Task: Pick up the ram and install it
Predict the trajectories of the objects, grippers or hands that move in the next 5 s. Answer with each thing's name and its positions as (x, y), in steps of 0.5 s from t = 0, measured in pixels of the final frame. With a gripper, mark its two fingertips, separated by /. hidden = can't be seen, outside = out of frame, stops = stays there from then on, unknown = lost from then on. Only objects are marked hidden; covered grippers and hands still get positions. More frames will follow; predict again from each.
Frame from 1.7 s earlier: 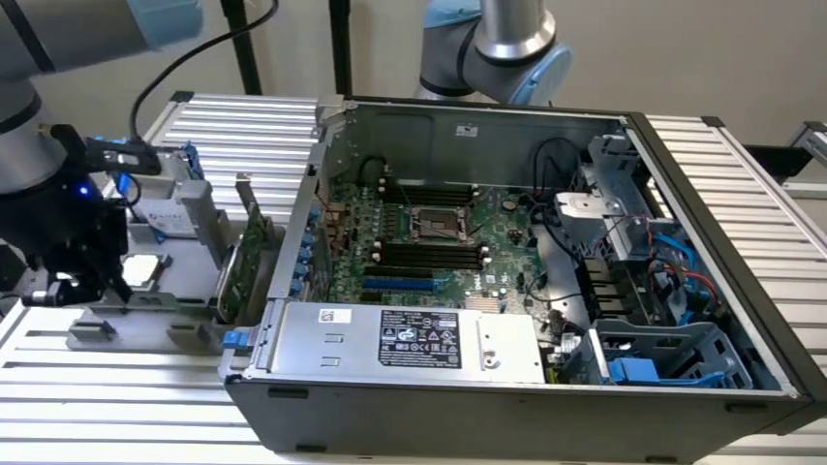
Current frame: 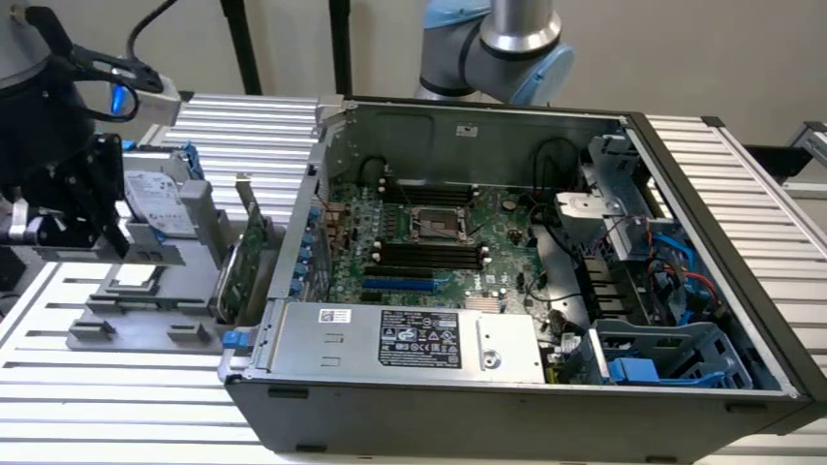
green RAM stick: (110, 253) (119, 239) (131, 226) (155, 220) (180, 216) (205, 214) (231, 213) (258, 213) (286, 213) (313, 213) (341, 213)
gripper: (116, 252)/(116, 252) (126, 236)/(126, 236) (143, 223)/(143, 223) (165, 216)/(165, 216) (190, 211)/(190, 211) (216, 209)/(216, 209) (242, 208)/(242, 208) (269, 208)/(269, 208) (296, 208)/(296, 208) (323, 209)/(323, 209) (349, 209)/(349, 209)

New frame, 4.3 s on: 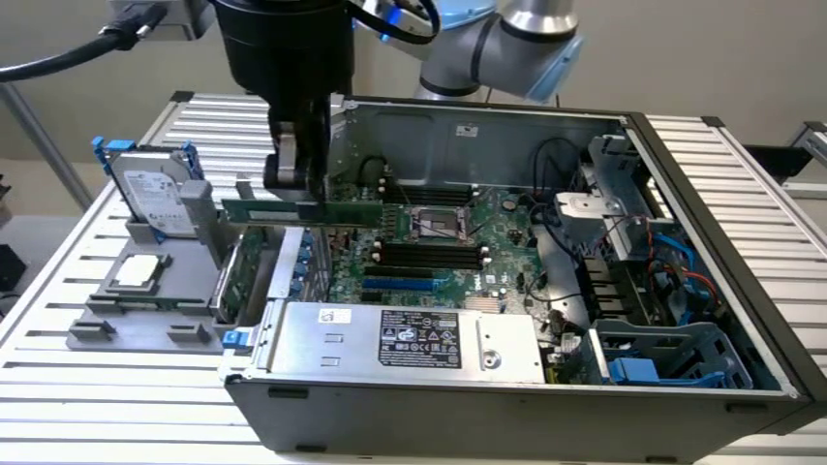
green RAM stick: (302, 213) (330, 213) (354, 212) (374, 208) (394, 204) (413, 200) (425, 194) (431, 187) (435, 179) (438, 171) (438, 172)
gripper: (312, 208)/(312, 208) (339, 209)/(339, 209) (365, 209)/(365, 209) (392, 208)/(392, 208) (415, 206)/(415, 206) (426, 200)/(426, 200) (433, 192)/(433, 192) (438, 185)/(438, 185) (443, 178)/(443, 178) stops

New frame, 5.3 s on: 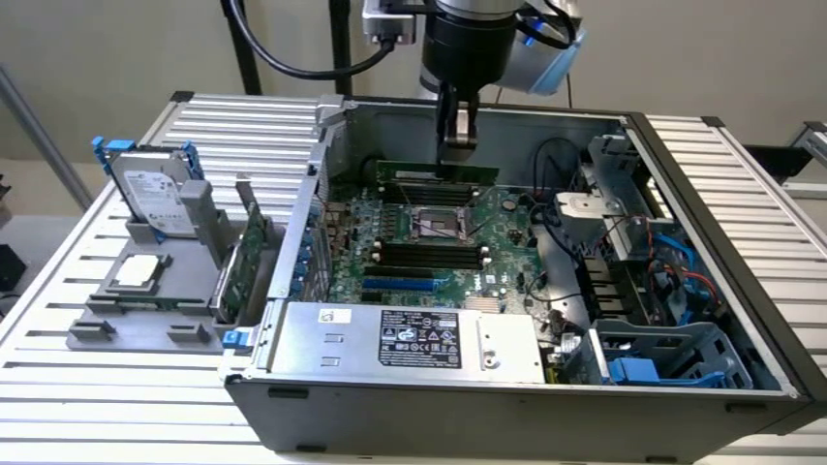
green RAM stick: (438, 173) (438, 174) (437, 175) (437, 176) (436, 178) (432, 186) (430, 191) (429, 196) (428, 202) (429, 208) (430, 214)
gripper: (443, 174)/(443, 174) (443, 175)/(443, 175) (443, 175)/(443, 175) (443, 175)/(443, 175) (442, 180)/(442, 180) (438, 187)/(438, 187) (435, 193)/(435, 193) (434, 199)/(434, 199) (434, 205)/(434, 205) (434, 211)/(434, 211) (437, 217)/(437, 217)

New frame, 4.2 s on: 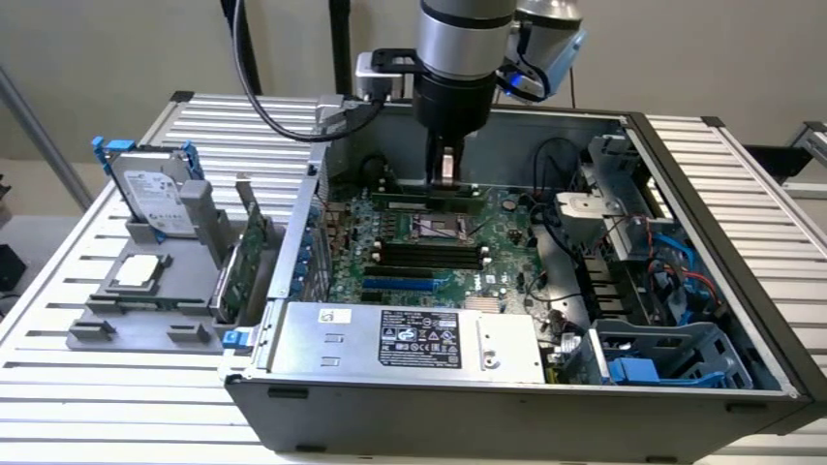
green RAM stick: (428, 204) (429, 210) (431, 216) (433, 222) (433, 229) (432, 235) (431, 240) (430, 245) stops
gripper: (434, 207)/(434, 207) (435, 213)/(435, 213) (438, 220)/(438, 220) (438, 226)/(438, 226) (437, 232)/(437, 232) (437, 238)/(437, 238) (437, 243)/(437, 243) (437, 249)/(437, 249) stops

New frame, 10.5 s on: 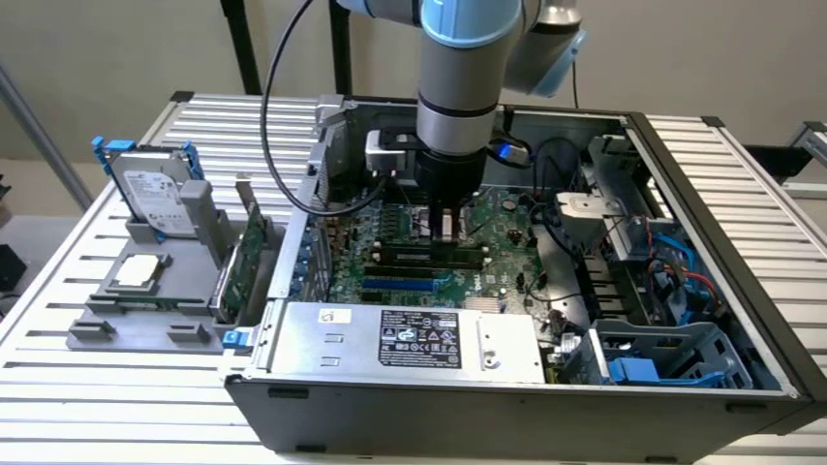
gripper: (437, 230)/(440, 277) (437, 227)/(440, 274) (438, 218)/(441, 265) (439, 247)/(439, 247) (438, 247)/(438, 247) (438, 247)/(438, 247) (438, 249)/(438, 249) stops

